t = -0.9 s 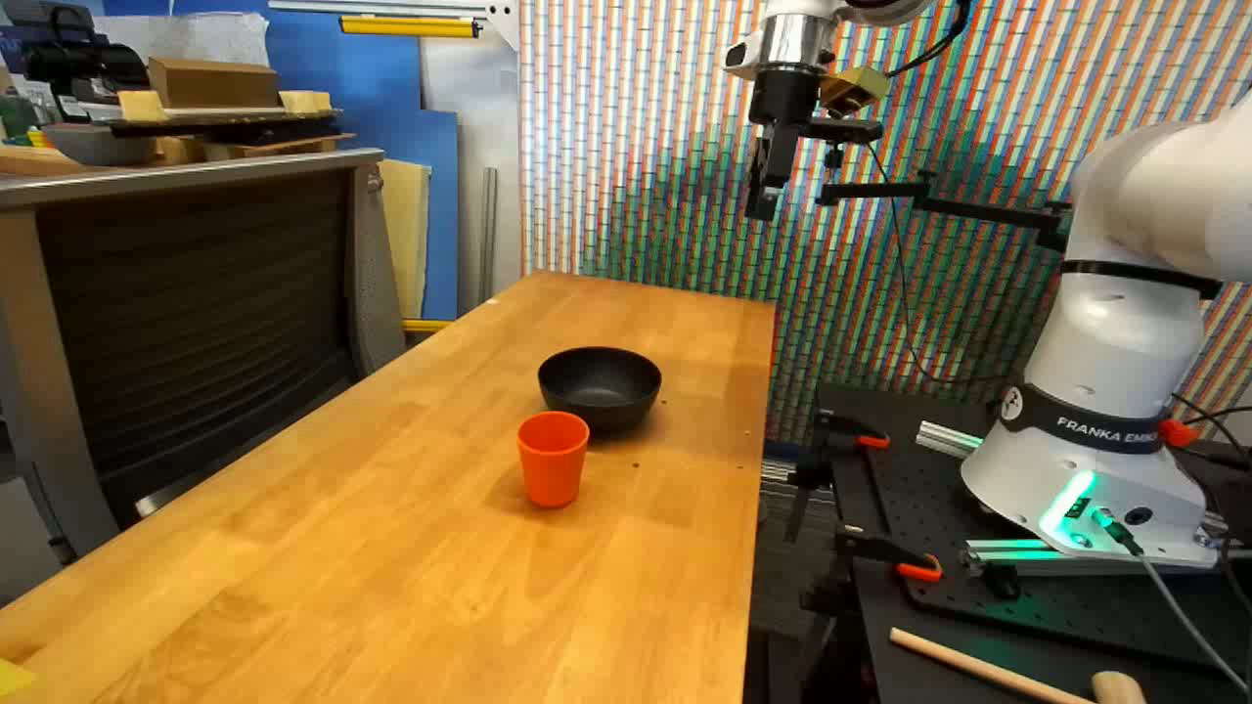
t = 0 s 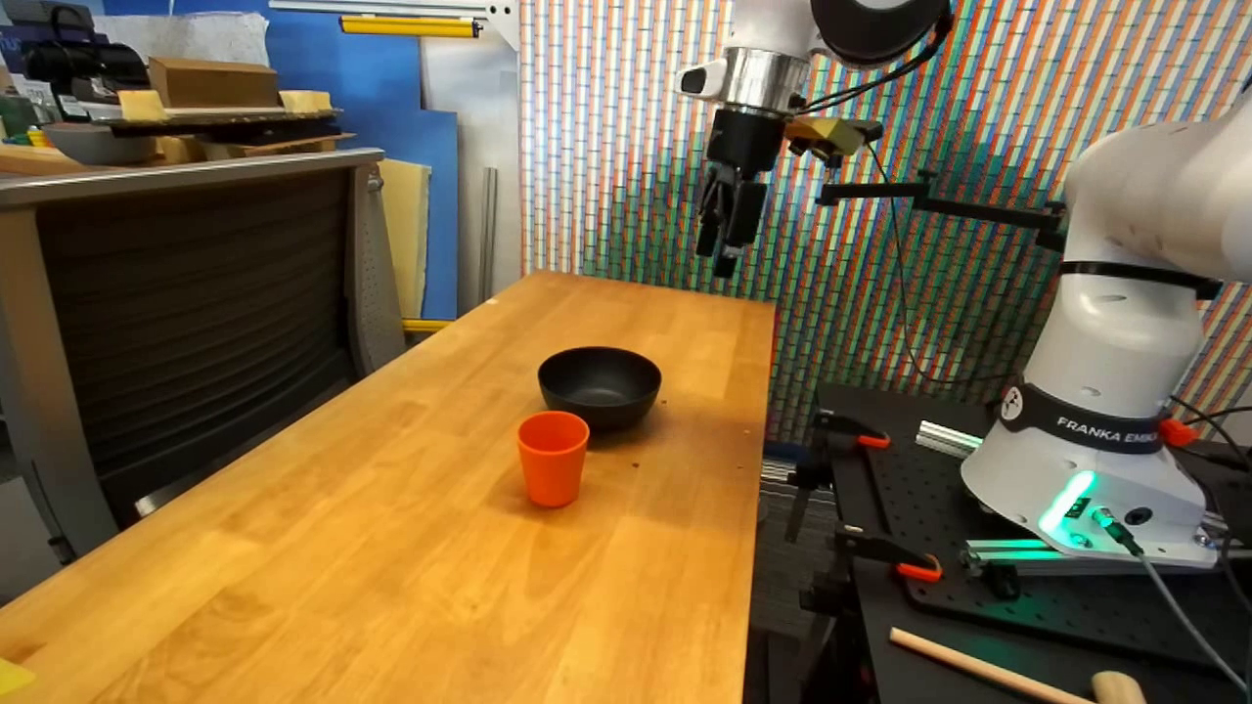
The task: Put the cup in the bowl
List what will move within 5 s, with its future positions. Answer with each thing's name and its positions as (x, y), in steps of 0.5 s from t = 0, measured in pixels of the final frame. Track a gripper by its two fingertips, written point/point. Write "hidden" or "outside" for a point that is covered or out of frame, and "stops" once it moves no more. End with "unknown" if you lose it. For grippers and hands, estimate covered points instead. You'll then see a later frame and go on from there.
orange plastic cup: (554, 458) (554, 458) (554, 458) (597, 453) (648, 448) (672, 417) (664, 355) (634, 341) (588, 358) (588, 357) (632, 348)
gripper: (704, 256)/(722, 276) (635, 320)/(655, 359) (570, 382)/(587, 430) (524, 406)/(535, 444) (587, 450)/(591, 458) (667, 401)/(668, 403) (653, 313)/(653, 315) (625, 387)/(626, 389) (563, 392)/(564, 394) (573, 354)/(573, 356) (631, 350)/(632, 353)

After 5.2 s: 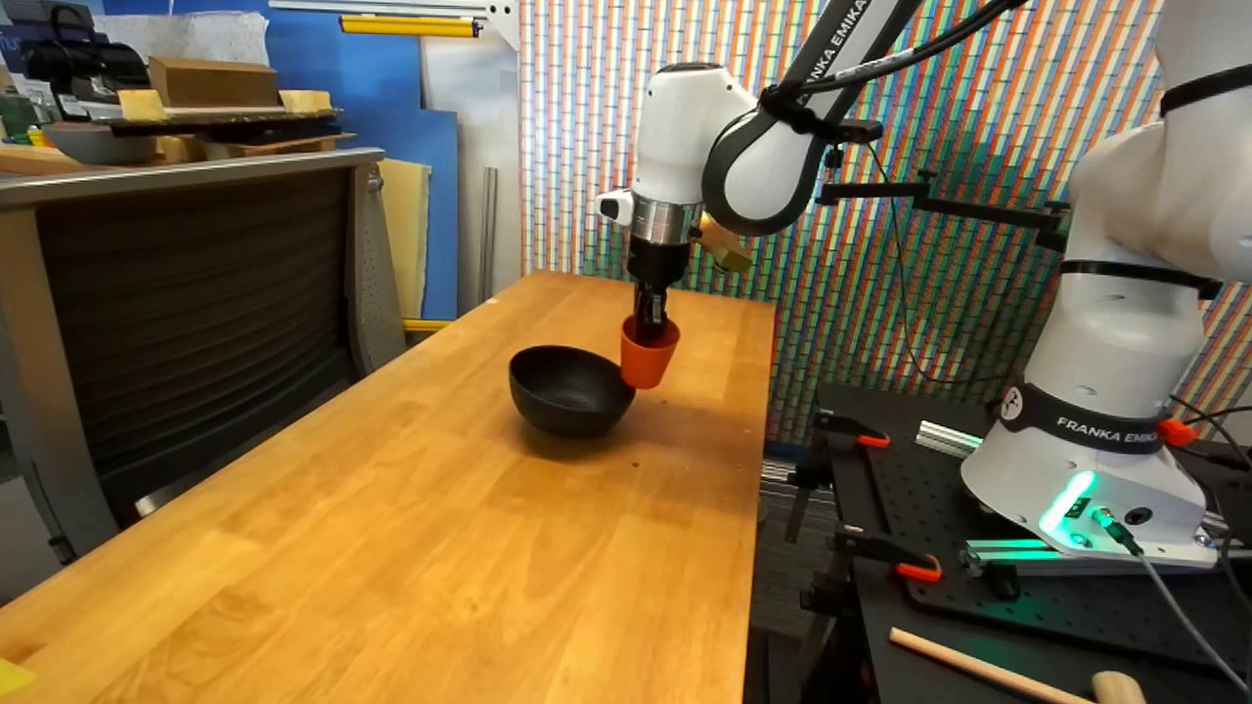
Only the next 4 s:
orange plastic cup: (648, 350) (633, 365) (602, 353) (572, 343) (575, 376) (565, 385) (557, 381) (573, 379) (573, 379)
gripper: (640, 355)/(640, 357) (621, 368)/(622, 371) (578, 345)/(579, 347) (561, 341)/(562, 343) (574, 385)/(574, 388) (556, 377)/(557, 401) (535, 344)/(535, 385) (505, 311)/(493, 347) (556, 275)/(559, 295)

